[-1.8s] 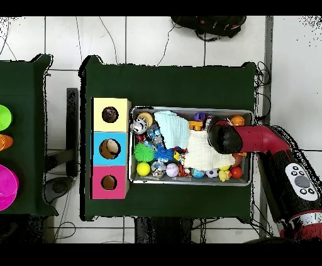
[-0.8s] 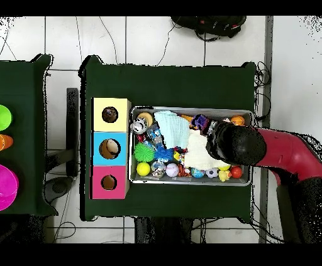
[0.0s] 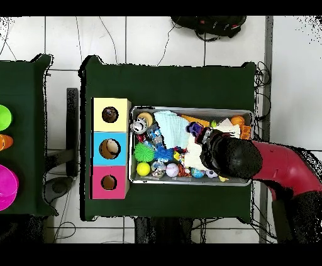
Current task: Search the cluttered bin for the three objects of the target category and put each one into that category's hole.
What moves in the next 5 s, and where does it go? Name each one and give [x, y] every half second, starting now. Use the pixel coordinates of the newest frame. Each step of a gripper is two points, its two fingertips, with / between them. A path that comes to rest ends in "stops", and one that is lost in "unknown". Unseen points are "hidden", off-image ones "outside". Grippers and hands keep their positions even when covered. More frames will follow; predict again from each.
purple toy: [194, 128] [188, 129] [178, 137] [173, 151] stops
multicolored knotted rope toy: hidden hidden hidden [191, 134] [191, 134] [191, 133] [189, 134] [192, 135] [195, 134] [199, 124] [200, 122]
gripper: [208, 133]/[210, 133] [200, 133]/[202, 133] [193, 137]/[195, 138] [188, 141]/[198, 143] [190, 141]/[200, 144] [186, 137]/[195, 140] [181, 135]/[190, 138] [184, 140]/[192, 143] [192, 140]/[200, 144] [188, 137]/[198, 141] [191, 134]/[191, 134]

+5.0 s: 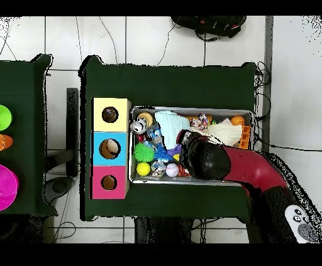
multicolored knotted rope toy: [200, 122] [200, 122] [200, 121] [200, 122] [199, 123] [198, 123] [199, 123] [201, 120] [199, 117] [185, 118] [168, 118]
gripper: [192, 134]/[192, 134] [199, 132]/[202, 133] [202, 124]/[210, 128] [200, 120]/[208, 124] [195, 119]/[202, 122] [196, 121]/[196, 121] [197, 121]/[197, 121] [200, 117]/[200, 117] [200, 115]/[200, 115] [182, 117]/[182, 117] [160, 119]/[160, 119]

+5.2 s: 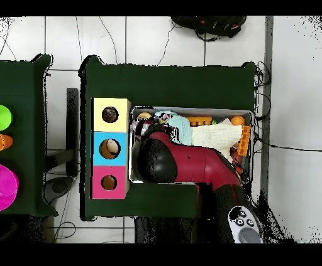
multicolored knotted rope toy: [162, 118] [157, 121] [147, 125] [135, 126] [139, 123] [136, 120] [120, 115] [116, 110] [128, 97] [127, 96] [119, 99]
gripper: [157, 119]/[157, 119] [153, 120]/[153, 120] [137, 127]/[137, 127] [124, 126]/[124, 126] [137, 121]/[137, 121] [134, 117]/[134, 117] [115, 113]/[115, 113] [112, 105]/[112, 105] [124, 91]/[124, 91] [123, 93]/[123, 93] [110, 95]/[110, 95]

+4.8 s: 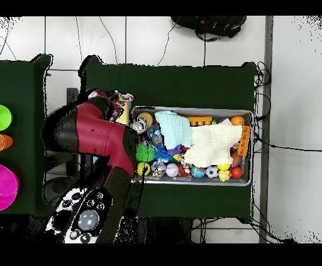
multicolored knotted rope toy: [122, 98] [113, 99] [123, 94] [126, 98] [119, 102] [117, 104] [130, 110] [128, 118] [117, 122] [127, 121] [130, 122]
gripper: [115, 94]/[115, 94] [106, 95]/[106, 95] [117, 90]/[117, 90] [128, 93]/[128, 93] [109, 101]/[109, 101] [104, 102]/[104, 102] [132, 104]/[132, 104] [124, 116]/[124, 116] [110, 120]/[110, 120] [124, 116]/[124, 116] [122, 120]/[122, 120]

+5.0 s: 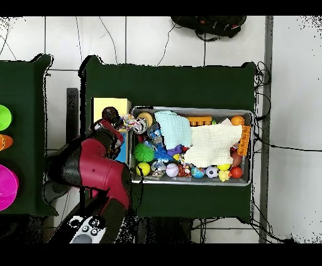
multicolored knotted rope toy: [130, 122] [118, 126] [117, 115] [121, 108] [125, 110] [124, 114] [120, 115] [118, 118] [117, 119] [116, 119] [113, 118]
gripper: [122, 120]/[122, 120] [109, 123]/[109, 123] [110, 111]/[110, 111] [117, 104]/[117, 104] [121, 106]/[121, 106] [117, 111]/[117, 111] [114, 112]/[114, 112] [114, 114]/[114, 114] [110, 115]/[110, 115] [110, 115]/[110, 115] [110, 112]/[110, 112]

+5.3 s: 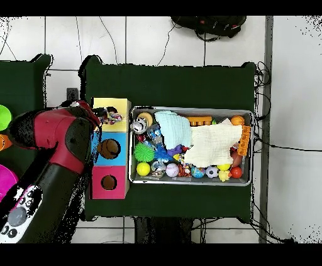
multicolored knotted rope toy: [111, 117] [104, 107] [105, 101] [107, 100] [109, 98] [112, 101] [113, 105] [115, 108] [115, 110] [114, 110] [112, 110]
gripper: [104, 110]/[104, 110] [101, 98]/[101, 98] [102, 92]/[102, 92] [103, 91]/[103, 91] [104, 91]/[104, 91] [110, 96]/[110, 96] [111, 102]/[111, 102] [113, 108]/[113, 108] [115, 109]/[115, 109] [114, 109]/[114, 109] [112, 113]/[112, 113]

